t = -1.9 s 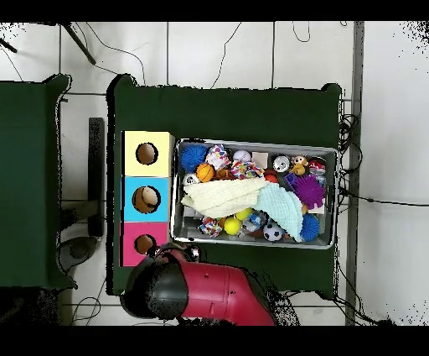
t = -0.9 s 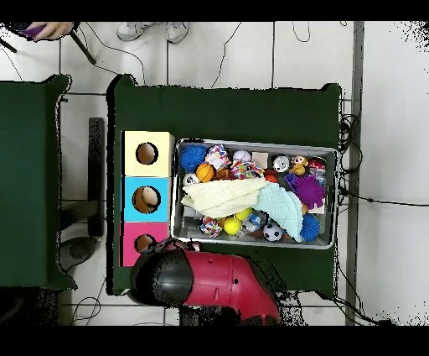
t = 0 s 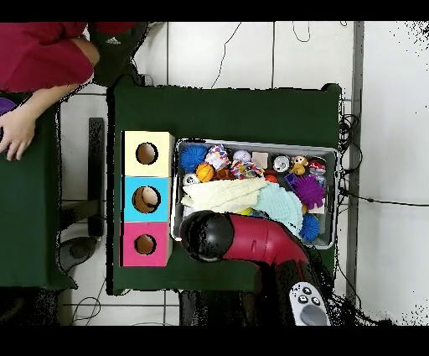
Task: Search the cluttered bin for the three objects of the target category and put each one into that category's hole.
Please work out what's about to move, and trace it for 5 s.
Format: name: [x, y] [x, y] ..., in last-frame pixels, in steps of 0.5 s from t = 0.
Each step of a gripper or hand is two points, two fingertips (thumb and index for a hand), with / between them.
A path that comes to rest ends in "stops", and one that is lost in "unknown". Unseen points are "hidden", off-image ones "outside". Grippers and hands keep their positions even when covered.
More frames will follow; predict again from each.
purple bowl: [3, 111] [2, 127] [2, 135] [3, 137] [3, 143] [4, 148] [5, 151] [5, 152] [5, 152] [5, 152] hidden
orange cup: hidden hidden hidden [1, 191] hidden hidden hidden [8, 256] stops
human hand: [0, 137]/[0, 152] outside outside [0, 183]/[5, 201] [0, 197]/[1, 211] [0, 210]/[1, 223] [0, 214]/[1, 226] outside outside outside outside
gripper: [201, 231]/[216, 231] [203, 236]/[217, 235] [201, 234]/[215, 233] [201, 214]/[214, 212] [201, 196]/[214, 193] [204, 205]/[217, 202] [205, 205]/[217, 202] [199, 212]/[212, 208] [202, 213]/[214, 209] [201, 216]/[213, 213] [202, 222]/[214, 218]

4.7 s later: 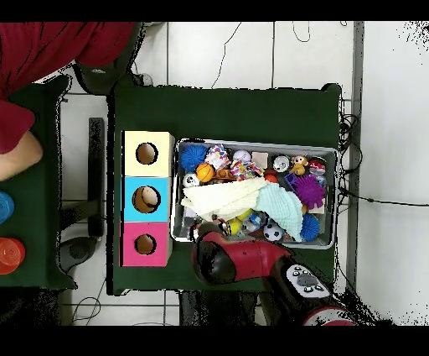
gripper: [201, 218]/[213, 215] [202, 222]/[214, 218] [203, 221]/[215, 218] [210, 220]/[210, 220] [211, 219]/[211, 219] [205, 220]/[217, 217] [206, 220]/[218, 217] [204, 224]/[216, 221] stops

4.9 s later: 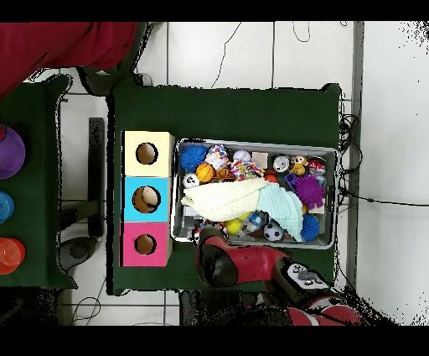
gripper: [202, 223]/[214, 220] [200, 224]/[212, 220] [200, 224]/[212, 221] [200, 222]/[212, 219] [199, 221]/[211, 218] [199, 220]/[211, 217] [204, 219]/[208, 218] [206, 219]/[206, 219] [208, 219]/[208, 219] stops

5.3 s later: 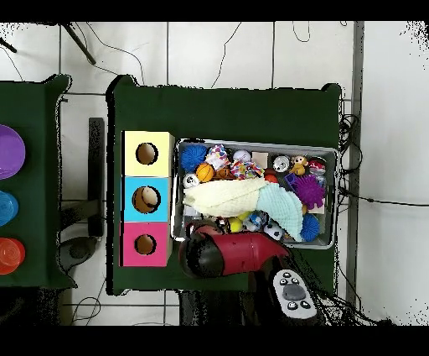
gripper: [209, 218]/[209, 218] [205, 220]/[205, 220] [198, 225]/[198, 225] [190, 235]/[190, 235] [178, 239]/[178, 239] [172, 240]/[172, 240] [169, 240]/[169, 240] [156, 235]/[156, 235] [147, 227]/[147, 227] [149, 220]/[149, 220] [160, 199]/[160, 199]

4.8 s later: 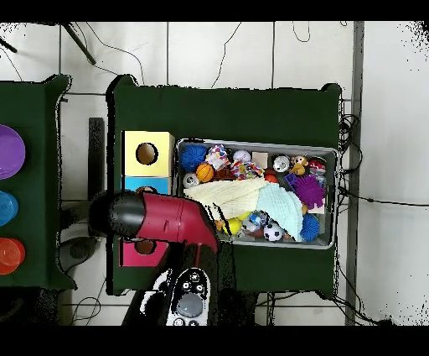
gripper: [154, 212]/[154, 212] [161, 190]/[161, 190] [158, 170]/[158, 170] [150, 157]/[150, 157] [149, 152]/[149, 152] [152, 151]/[152, 151] [154, 147]/[154, 147] [153, 146]/[153, 146] [153, 146]/[153, 146] [153, 144]/[153, 144] [152, 140]/[152, 140]

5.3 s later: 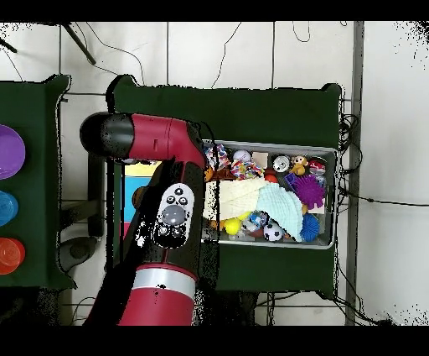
gripper: [153, 140]/[153, 140] [153, 140]/[153, 140] [149, 139]/[149, 139] [143, 145]/[143, 145] [152, 149]/[152, 149] [152, 152]/[152, 152] [136, 153]/[149, 159] [137, 151]/[150, 158] [146, 144]/[159, 151] [142, 136]/[156, 144] [143, 137]/[146, 138]

